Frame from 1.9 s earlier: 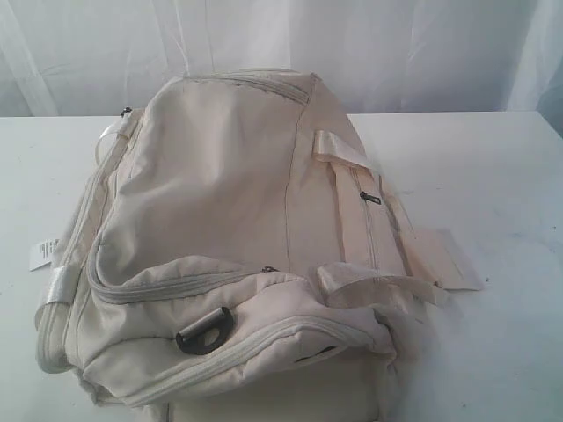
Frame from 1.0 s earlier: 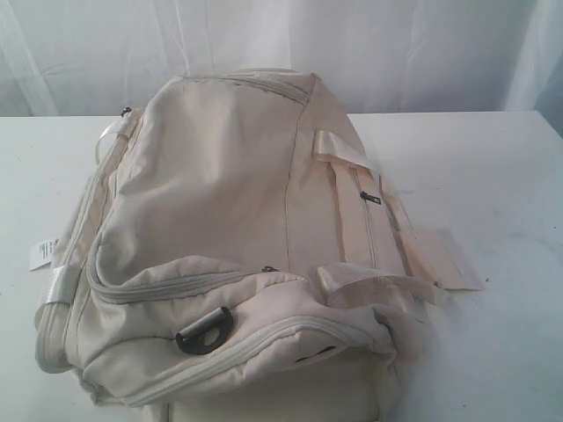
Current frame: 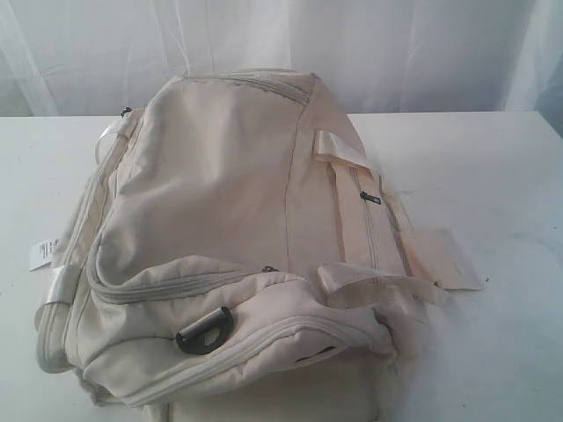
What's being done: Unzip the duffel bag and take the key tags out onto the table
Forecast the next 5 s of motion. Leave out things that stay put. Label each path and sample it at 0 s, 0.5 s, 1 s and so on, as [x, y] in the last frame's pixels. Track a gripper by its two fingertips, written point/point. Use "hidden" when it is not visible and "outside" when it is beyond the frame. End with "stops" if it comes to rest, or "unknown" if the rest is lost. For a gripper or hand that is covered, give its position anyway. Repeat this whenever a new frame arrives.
beige duffel bag: [233, 251] [233, 251] [233, 251] [233, 251] [233, 251] [233, 251] [233, 252] [235, 253] [249, 256] [262, 258] [272, 262]
robot's left gripper: outside outside outside outside outside/[50, 18] [89, 89]/[139, 98] [160, 82]/[204, 96] [177, 101]/[192, 104] [186, 110]/[188, 110] [172, 132]/[174, 132] [127, 149]/[130, 149]
robot's right gripper: outside outside [345, 293]/[345, 293] [326, 294]/[326, 294] [309, 290]/[328, 280] [285, 306]/[372, 302] [281, 293]/[355, 352] [279, 337]/[325, 371] [297, 350]/[316, 362] [415, 290]/[431, 298] [484, 207]/[497, 216]

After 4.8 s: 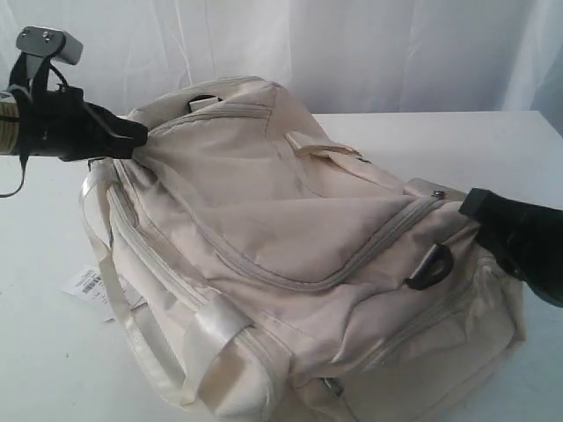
beige duffel bag: [283, 258] [254, 268] [225, 278] [229, 280] [230, 281] [230, 281] [230, 281] [230, 281] [230, 281] [217, 271] [203, 262]
robot's left gripper: [150, 139]/[152, 139] [75, 147]/[78, 147] [37, 164]/[40, 164] [28, 175]/[31, 174] outside/[19, 115] outside/[35, 99] [72, 77]/[139, 69] [124, 115]/[179, 121] [131, 125]/[144, 125] [111, 91]/[116, 90] [59, 65]/[65, 62]
robot's right gripper: [484, 229]/[497, 238] [431, 147]/[441, 155] [403, 141]/[413, 146] [382, 141]/[409, 151] [360, 96]/[427, 112] [377, 116]/[446, 130] [389, 192]/[457, 211] [395, 191]/[463, 211] [408, 199]/[457, 209] [465, 200]/[465, 200] [467, 187]/[491, 195]

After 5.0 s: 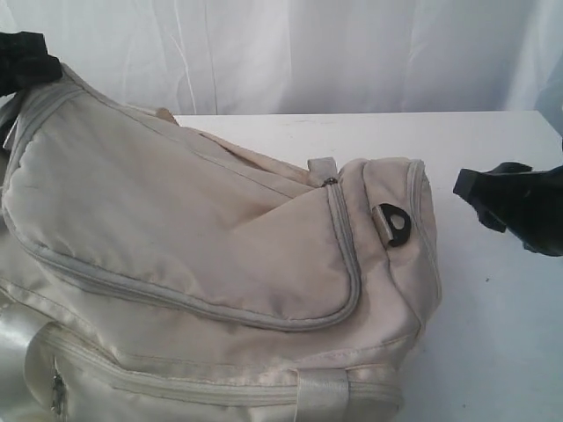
beige duffel bag: [202, 262] [201, 268] [202, 271] [209, 270] [216, 269] stops
robot's left gripper: [59, 68]/[65, 65] [59, 105]/[64, 102] [58, 106]/[63, 103] [20, 105]/[25, 102] [20, 107]/[24, 103] [21, 108]/[27, 103] [138, 77]/[163, 51] [296, 161]/[321, 111] [340, 122]/[353, 52] [351, 171]/[384, 112] [327, 183]/[364, 131]
robot's right gripper: [463, 186]/[497, 197] [365, 179]/[432, 207] [376, 189]/[385, 193] [419, 162]/[423, 164] stops

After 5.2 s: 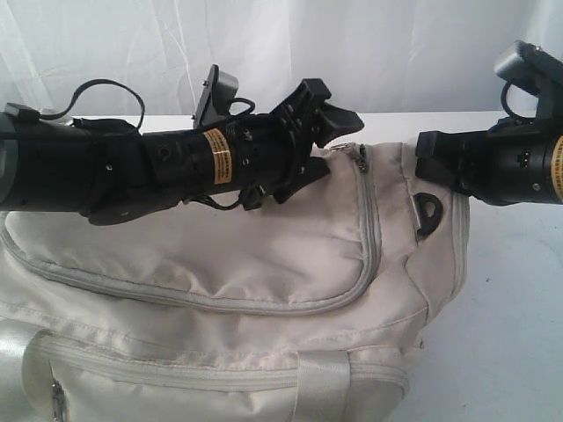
robot's left gripper: [335, 171]/[364, 117] [335, 152]/[354, 92] [337, 167]/[354, 109] [353, 165]/[364, 107] [359, 153]/[364, 117] [360, 155]/[366, 126] [361, 152]/[363, 146] [389, 133]/[391, 127] [418, 164]/[423, 161] [403, 185]/[408, 185] [411, 240]/[417, 242]

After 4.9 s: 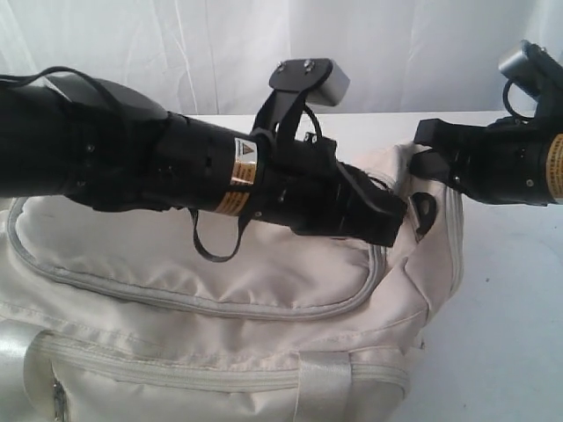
robot's left gripper: [413, 220]/[419, 222] [385, 267]/[391, 270] [380, 261]/[386, 263] [385, 244]/[391, 246] [383, 212]/[390, 213] [377, 205]/[383, 207] [396, 225]/[402, 226] [365, 315]/[372, 318] [232, 333]/[237, 335] [89, 290]/[93, 289] outside
robot's right gripper: [414, 162]/[418, 164] [404, 142]/[426, 151] [362, 110]/[406, 121] [344, 158]/[378, 169] [363, 158]/[400, 158] [365, 192]/[403, 185] [379, 159]/[385, 158] [392, 136]/[398, 136] [395, 135]/[401, 135] [397, 134]/[403, 134] [399, 133]/[405, 133]

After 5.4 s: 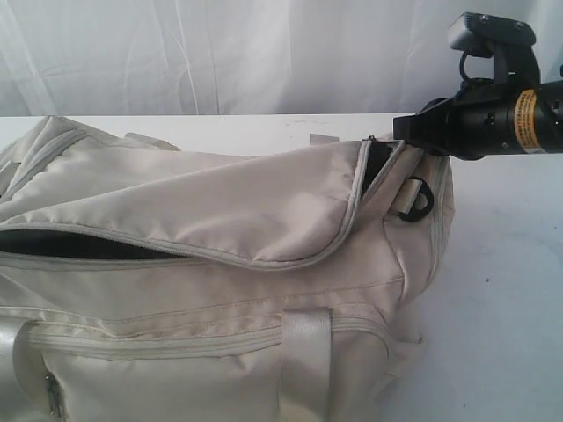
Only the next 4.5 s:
robot's right gripper: [399, 132]/[406, 132] [358, 96]/[394, 79] [120, 216]/[157, 137] [43, 321]/[73, 253] [33, 272]/[37, 264] [24, 272]/[26, 268] [21, 274]/[23, 271] [27, 263]/[30, 259] outside/[30, 146] outside

